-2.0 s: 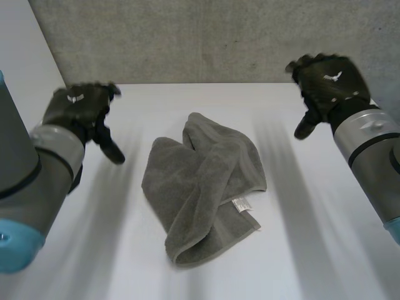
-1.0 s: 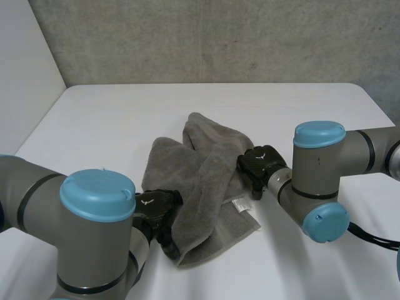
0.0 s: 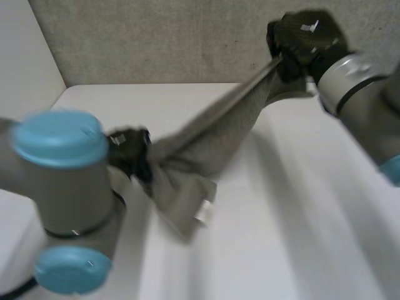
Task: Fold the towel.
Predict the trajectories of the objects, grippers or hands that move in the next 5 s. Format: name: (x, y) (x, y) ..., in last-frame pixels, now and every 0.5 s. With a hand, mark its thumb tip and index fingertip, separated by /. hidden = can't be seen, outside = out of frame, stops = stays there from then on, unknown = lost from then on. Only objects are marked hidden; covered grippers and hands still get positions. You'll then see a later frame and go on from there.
grey towel: (211, 142) (194, 73) (181, 68) (174, 143) (187, 160) (195, 162) (198, 160) stops
left robot hand: (148, 179)/(149, 156) outside outside (110, 167)/(120, 149) (112, 199)/(125, 150) (113, 201)/(126, 169) (122, 197)/(135, 172) (130, 192)/(143, 170) (124, 189)/(138, 167) (119, 185)/(132, 165) (117, 184)/(130, 164)
right robot hand: (285, 77)/(275, 58) outside outside (258, 167)/(238, 145) (293, 165)/(282, 145) (305, 164)/(297, 145) (304, 169)/(296, 151) (301, 174)/(293, 156) (300, 177)/(292, 159) (299, 180)/(291, 162) (298, 181)/(290, 164)

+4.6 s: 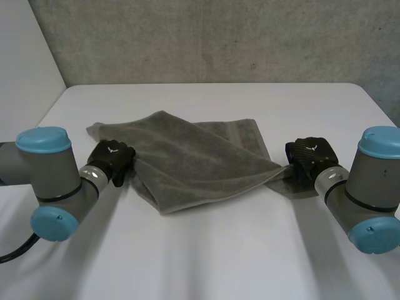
grey towel: (200, 161) (200, 161) (200, 161) (214, 146) (223, 140) (196, 69) (185, 62) (196, 121) (203, 159) stops
left robot hand: (118, 184)/(131, 164) (117, 184)/(130, 164) (120, 184)/(133, 164) (105, 147)/(115, 128) (66, 122)/(77, 105) outside outside outside (58, 164)/(71, 136) (97, 152)/(105, 111) (98, 153)/(105, 107)
right robot hand: (299, 180)/(291, 163) (298, 181)/(290, 164) (298, 181)/(290, 164) (312, 140)/(303, 122) (350, 102)/(327, 80) outside outside outside (332, 157)/(304, 136) (292, 133)/(275, 109) (284, 141)/(262, 108)

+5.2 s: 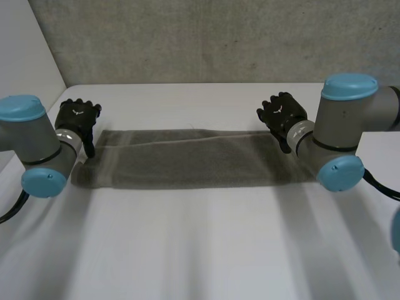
grey towel: (201, 159) (201, 159) (201, 159) (201, 159) (202, 161) (206, 170) (214, 187) stops
left robot hand: (91, 155)/(99, 109) (102, 158)/(116, 118) (82, 186)/(98, 144) (88, 189)/(100, 159) (87, 188)/(99, 169) (80, 195)/(95, 167) (78, 200)/(101, 146) (95, 190)/(112, 155) (103, 192)/(115, 168) (103, 191)/(115, 170) (103, 186)/(115, 168)
right robot hand: (286, 151)/(260, 113) (283, 159)/(263, 127) (305, 181)/(285, 149) (308, 178)/(295, 158) (315, 178)/(301, 161) (330, 190)/(313, 170) (356, 197)/(332, 165) (345, 200)/(324, 167) (344, 204)/(323, 173) (344, 207)/(322, 176) (343, 210)/(321, 179)

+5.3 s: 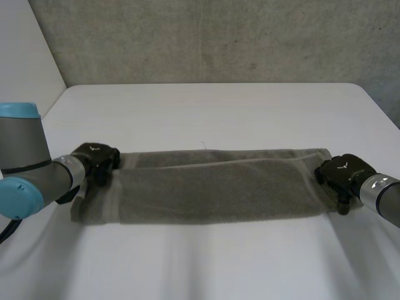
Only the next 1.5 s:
grey towel: (214, 186) (215, 178) (213, 177) (210, 176)
left robot hand: (102, 182)/(116, 167) (111, 156)/(120, 140) (111, 181)/(127, 135) (107, 185)/(123, 134)
right robot hand: (343, 212)/(320, 181) (344, 207)/(321, 171) (338, 187)/(318, 152) (329, 165)/(311, 133)

